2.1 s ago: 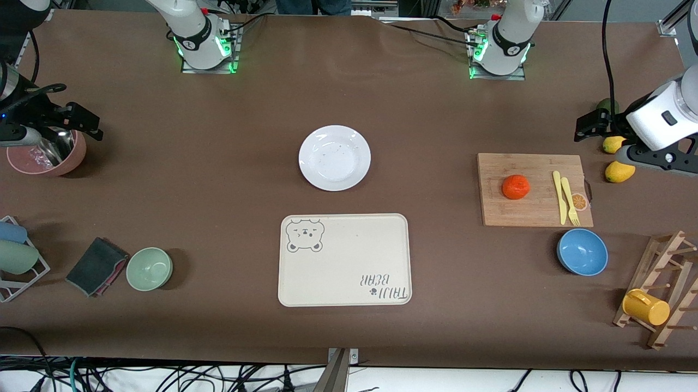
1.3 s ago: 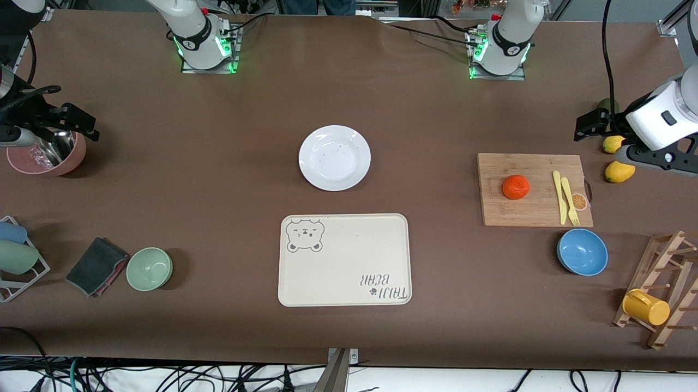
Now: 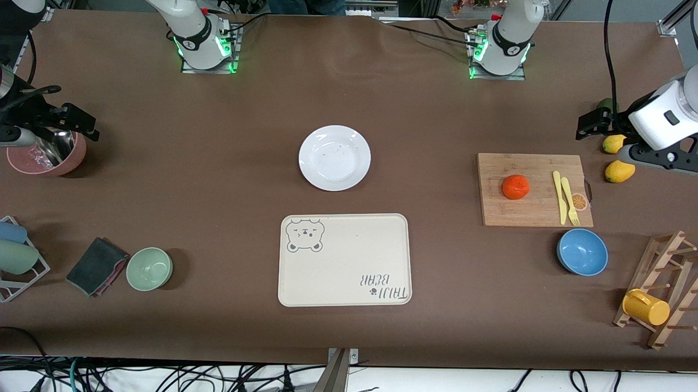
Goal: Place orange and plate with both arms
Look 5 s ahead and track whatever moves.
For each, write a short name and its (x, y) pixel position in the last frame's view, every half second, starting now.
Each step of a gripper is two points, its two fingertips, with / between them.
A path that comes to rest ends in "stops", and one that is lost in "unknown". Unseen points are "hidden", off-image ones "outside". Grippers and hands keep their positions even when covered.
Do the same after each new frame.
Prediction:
robot's left gripper: (579, 135)/(622, 144) (580, 135)/(623, 143) (579, 134)/(622, 142) (574, 131)/(616, 140) (548, 147)/(584, 156) (526, 166)/(557, 173) (509, 175)/(537, 182) (511, 183)/(539, 188) (505, 182)/(532, 186) (503, 182)/(526, 185) (503, 184)/(523, 187)

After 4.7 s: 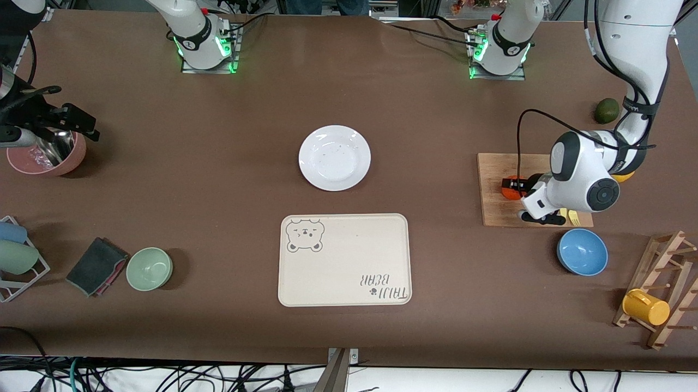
orange: (513, 187) (502, 190) (439, 166) (369, 146) (336, 146) (334, 148) stops
robot's left gripper: (505, 183)/(524, 186) (495, 186)/(515, 189) (427, 163)/(449, 163) (355, 143)/(375, 138) (325, 144)/(343, 137) (320, 152)/(341, 144) (336, 161)/(362, 151) (411, 179)/(442, 173) (478, 187)/(510, 183) (520, 192)/(554, 188) (531, 194)/(568, 194)
robot's right gripper: (55, 138)/(96, 138) (55, 138)/(96, 138) (55, 138)/(96, 138) (56, 137)/(97, 136) (57, 137)/(98, 136) (69, 135)/(108, 134) (100, 139)/(134, 136) (169, 142)/(190, 139) (224, 153)/(236, 143) (269, 170)/(281, 159) (296, 172)/(309, 161)

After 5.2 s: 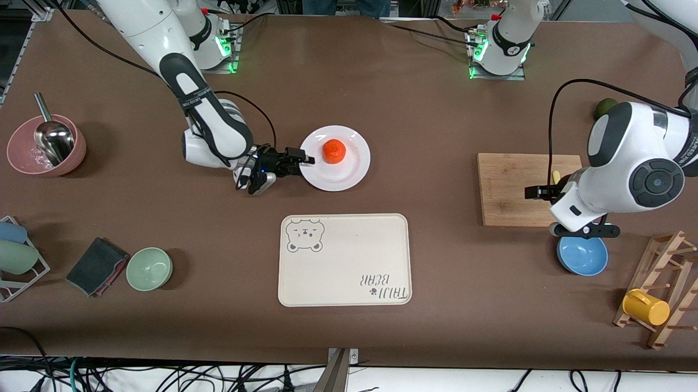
orange: (334, 151) (337, 152) (342, 160) (351, 186) (355, 220) (354, 236) (352, 237) (348, 238) stops
white plate: (335, 158) (337, 159) (341, 166) (349, 193) (352, 228) (351, 243) (348, 244) (345, 245) stops
robot's left gripper: (531, 193)/(568, 194) (531, 191)/(569, 192) (548, 194)/(586, 191) (561, 174)/(600, 168) (564, 164)/(603, 158) (571, 158)/(611, 157) (582, 154)/(623, 155) (576, 149)/(617, 151) (578, 146)/(620, 154) stops
robot's right gripper: (301, 171)/(313, 161) (311, 166)/(314, 164) (315, 168)/(315, 168) (322, 196)/(323, 195) (326, 238)/(327, 238) (324, 244)/(325, 244) (324, 245)/(325, 244) (305, 250)/(321, 243) (280, 243)/(306, 230) (197, 223)/(232, 212) (112, 160)/(158, 154)

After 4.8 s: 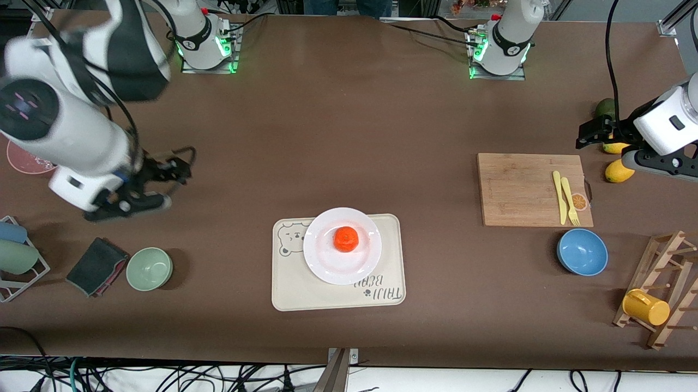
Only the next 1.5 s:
robot's right gripper: (138, 188)/(181, 180) (107, 149)/(149, 145) (79, 130)/(121, 129) (70, 130)/(113, 131)

